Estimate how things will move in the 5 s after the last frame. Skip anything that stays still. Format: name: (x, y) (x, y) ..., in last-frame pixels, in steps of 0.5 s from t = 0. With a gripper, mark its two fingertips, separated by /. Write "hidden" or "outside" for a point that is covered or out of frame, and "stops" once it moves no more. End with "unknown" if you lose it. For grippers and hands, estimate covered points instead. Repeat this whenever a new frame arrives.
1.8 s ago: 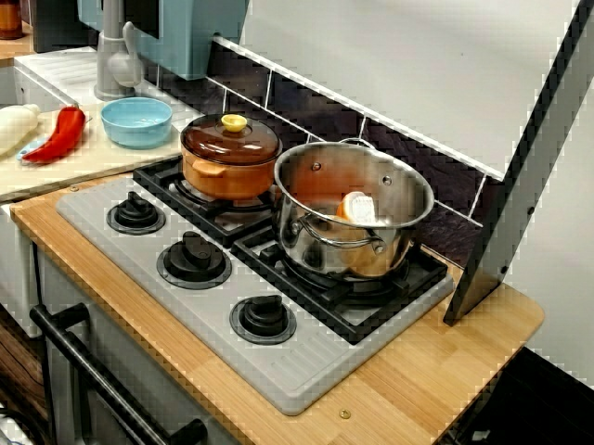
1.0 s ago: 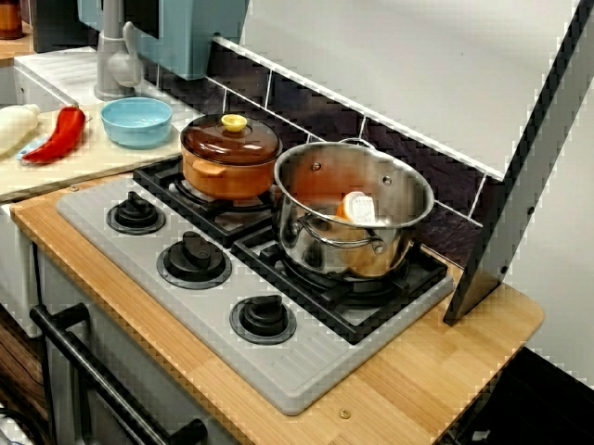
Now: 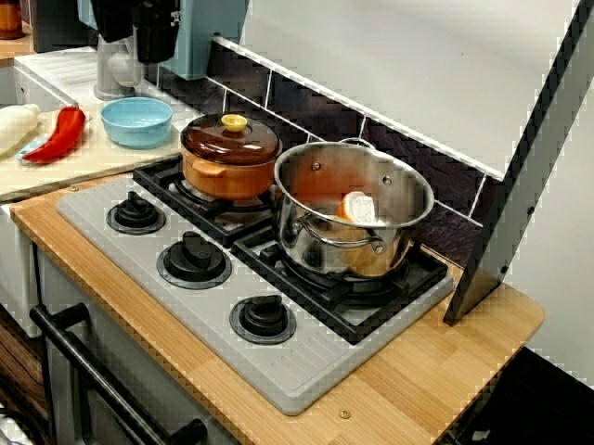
black robot gripper: (113, 40)/(154, 61) (101, 35)/(137, 54) (90, 44)/(123, 63) (60, 59)/(96, 77) (32, 67)/(71, 83) (25, 78)/(66, 91) (17, 75)/(55, 89) (6, 66)/(36, 78) (0, 66)/(26, 78) (0, 79)/(31, 89) (0, 86)/(39, 96)

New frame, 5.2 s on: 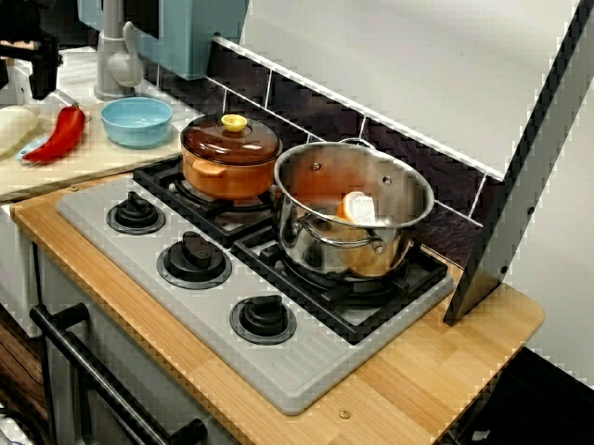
black robot gripper: (0, 89)/(42, 98) (3, 101)/(48, 108) (2, 108)/(49, 114) (2, 112)/(49, 119) (3, 112)/(50, 118) (3, 109)/(49, 116) (3, 108)/(49, 114) (3, 102)/(47, 108) (2, 92)/(45, 96) (0, 88)/(38, 94) (0, 94)/(31, 104)

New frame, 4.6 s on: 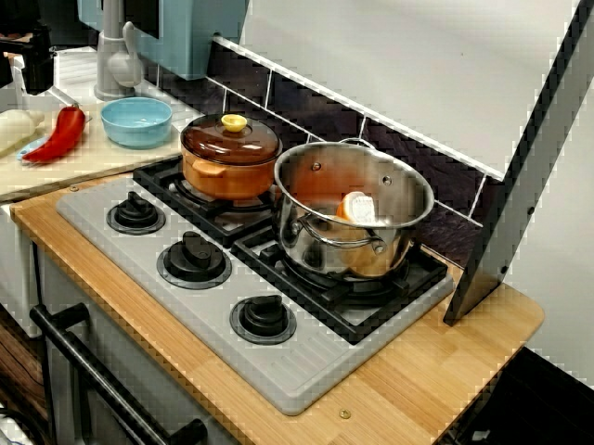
cream plastic bottle: (14, 130) (14, 130) (14, 130) (14, 130) (14, 130) (14, 130) (14, 130) (14, 130) (14, 128) (13, 122) (14, 112)
black robot gripper: (0, 87)/(37, 94) (0, 95)/(30, 107) (0, 104)/(23, 120) (0, 112)/(17, 132) (1, 119)/(16, 140) (3, 126)/(16, 148) (2, 132)/(13, 154) (4, 134)/(12, 156) (7, 131)/(13, 150) (9, 125)/(14, 143) (13, 114)/(18, 132)

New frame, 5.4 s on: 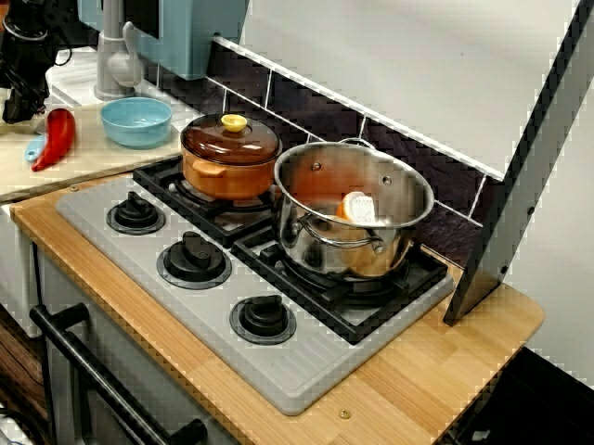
cream plastic bottle: (14, 104) (10, 103) (11, 115) (12, 126) stops
black robot gripper: (14, 106)/(19, 122) (4, 95)/(16, 111) (3, 76)/(25, 91) (4, 62)/(33, 77) (3, 56)/(35, 73) (4, 57)/(40, 74) (9, 61)/(52, 76) (15, 68)/(62, 78) (17, 76)/(68, 83) (20, 83)/(75, 87) (23, 91)/(80, 92)

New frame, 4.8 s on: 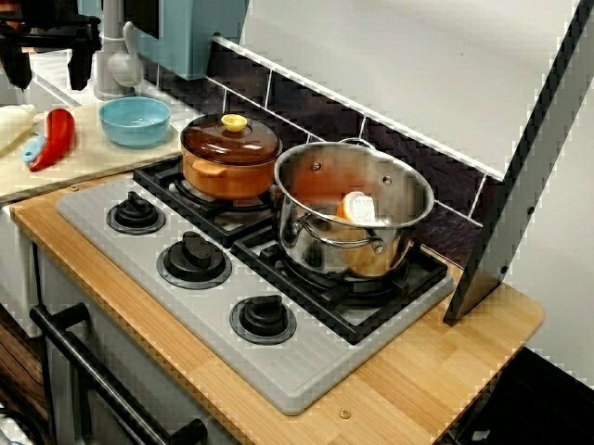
red chili pepper: (57, 139) (57, 139) (57, 139) (56, 139) (54, 139) (51, 138) (52, 131) (54, 122) (65, 97) (83, 73) (123, 64)
black robot gripper: (21, 88)/(79, 89) (25, 96)/(81, 97) (33, 114)/(89, 116) (36, 122)/(89, 123) (37, 128)/(81, 129) (38, 134)/(73, 136) (39, 128)/(73, 129) (42, 120)/(76, 120) (53, 94)/(88, 93) (72, 69)/(107, 67) (112, 59)/(148, 56)

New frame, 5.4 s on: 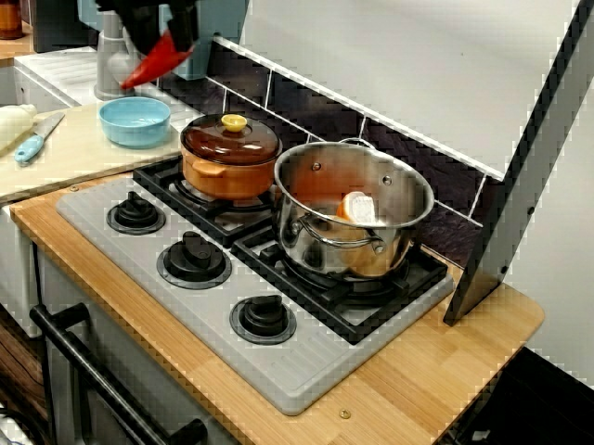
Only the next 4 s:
red chili pepper: (159, 59) (224, 95) (285, 131) (337, 166) (358, 198) (369, 224) stops
black robot gripper: (148, 53)/(185, 50) (213, 88)/(253, 88) (273, 125)/(315, 127) (325, 160)/(368, 164) (330, 161)/(384, 166) (324, 156)/(389, 163) (319, 158)/(383, 167) stops

